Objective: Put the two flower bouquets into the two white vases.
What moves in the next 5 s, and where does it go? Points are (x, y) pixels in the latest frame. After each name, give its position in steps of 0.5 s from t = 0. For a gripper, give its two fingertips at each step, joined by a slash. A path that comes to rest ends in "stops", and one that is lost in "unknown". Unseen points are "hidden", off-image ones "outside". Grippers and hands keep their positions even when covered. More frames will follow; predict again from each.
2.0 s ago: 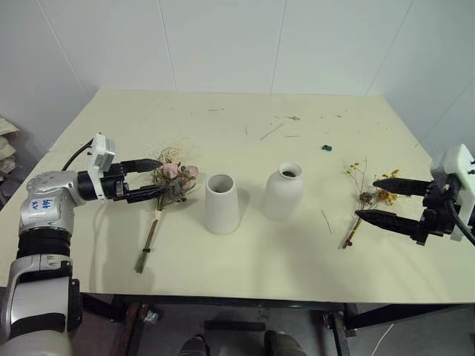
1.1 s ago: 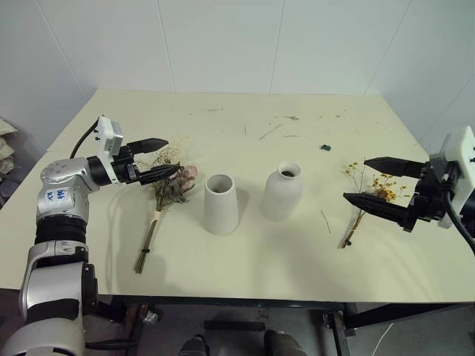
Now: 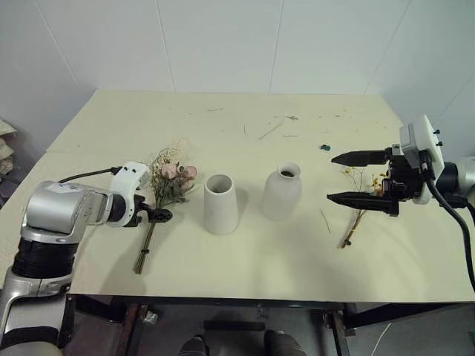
pink rose bouquet: (168, 190) (168, 189) (167, 160) (159, 60) (187, 31) (194, 37) (212, 55) (226, 81) (240, 113) (251, 128) (252, 125)
left gripper: (169, 214)/(173, 216) (169, 214)/(172, 216) (164, 188)/(166, 190) (172, 110)/(175, 112) (210, 82)/(213, 85) (221, 95)/(223, 99) (229, 116)/(230, 120) (236, 136)/(239, 143) (233, 139)/(240, 159) (212, 134)/(216, 160) (190, 135)/(189, 160)
right gripper: (331, 160)/(327, 196) (333, 160)/(326, 195) (339, 159)/(329, 194) (344, 163)/(332, 198) (335, 171)/(321, 205) (334, 183)/(318, 215) (334, 186)/(318, 217) (334, 187)/(316, 220) (336, 187)/(318, 218) (349, 189)/(326, 213) (359, 200)/(337, 212)

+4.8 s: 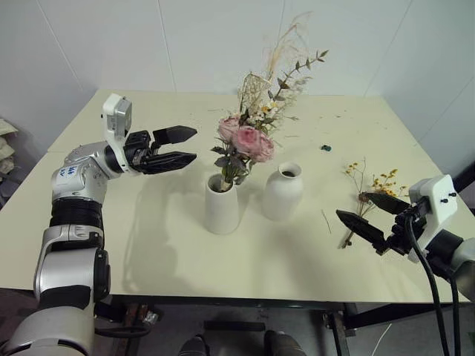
pink rose bouquet: (252, 125) (251, 126) (250, 126) (249, 125) (247, 123) (243, 125) (240, 126) (241, 129) (243, 130) (247, 130) (250, 129)
yellow dried flower bouquet: (369, 199) (369, 199) (369, 199) (369, 195) (365, 162) (327, 108) (289, 54) (290, 64) (289, 69) (296, 70) (304, 74)
left gripper: (197, 131)/(197, 156) (178, 141)/(177, 167) (165, 147)/(162, 174) (165, 143)/(160, 172) (172, 139)/(167, 168) (175, 145)/(169, 177) (178, 151)/(170, 185) (189, 172)/(189, 205) (179, 155)/(187, 184) (193, 138)/(203, 163) (214, 140)/(221, 165)
right gripper: (365, 194)/(336, 211) (351, 210)/(338, 214) (342, 221)/(339, 219) (351, 223)/(348, 222) (365, 197)/(363, 197) (326, 154)/(322, 156) (286, 112)/(281, 114) (283, 124)/(278, 126) (282, 129)/(277, 131) (288, 129)/(283, 131) (294, 131)/(289, 132)

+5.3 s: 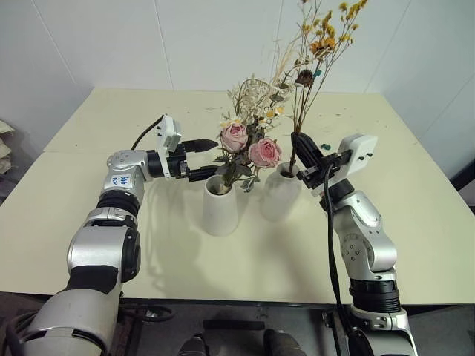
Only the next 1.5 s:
yellow dried flower bouquet: (309, 77) (306, 103) (301, 135) (300, 148)
left gripper: (219, 144)/(225, 169) (213, 142)/(220, 166) (206, 140)/(214, 163) (203, 139)/(212, 162)
right gripper: (296, 132)/(292, 133) (297, 143)/(283, 152) (297, 156)/(273, 174) (298, 162)/(270, 185)

